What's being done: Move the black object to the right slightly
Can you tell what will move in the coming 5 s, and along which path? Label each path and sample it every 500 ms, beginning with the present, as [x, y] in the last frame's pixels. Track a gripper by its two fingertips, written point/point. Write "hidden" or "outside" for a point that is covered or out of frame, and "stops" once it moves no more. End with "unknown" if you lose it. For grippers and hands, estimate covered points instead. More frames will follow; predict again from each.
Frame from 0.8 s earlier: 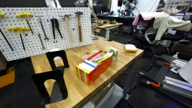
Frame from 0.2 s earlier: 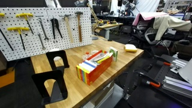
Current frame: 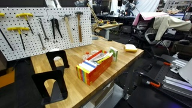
gripper: [130, 2]/[120, 5] [130, 2]/[120, 5] [129, 2]/[119, 5] [121, 5]/[110, 8] [116, 7]/[105, 10] [116, 7]/[105, 10] [109, 6]/[98, 8] [94, 10]/[84, 14] [94, 11]/[84, 14] [90, 13]/[79, 16] [70, 25]/[61, 29]

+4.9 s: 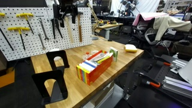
black metal bookend: [58, 61] [58, 61] [58, 61] [58, 61] [58, 61] [58, 61] [59, 60] [61, 60] [63, 59] [67, 58] [69, 59]
gripper: [73, 23]/[63, 27] [63, 33]/[54, 37] [62, 33]/[54, 38] [65, 42]/[58, 47] [64, 48]/[58, 54] [62, 52]/[60, 56] [62, 54]/[62, 54] [64, 54]/[63, 54] [66, 52]/[66, 52] [70, 51]/[70, 51] [74, 50]/[73, 52]

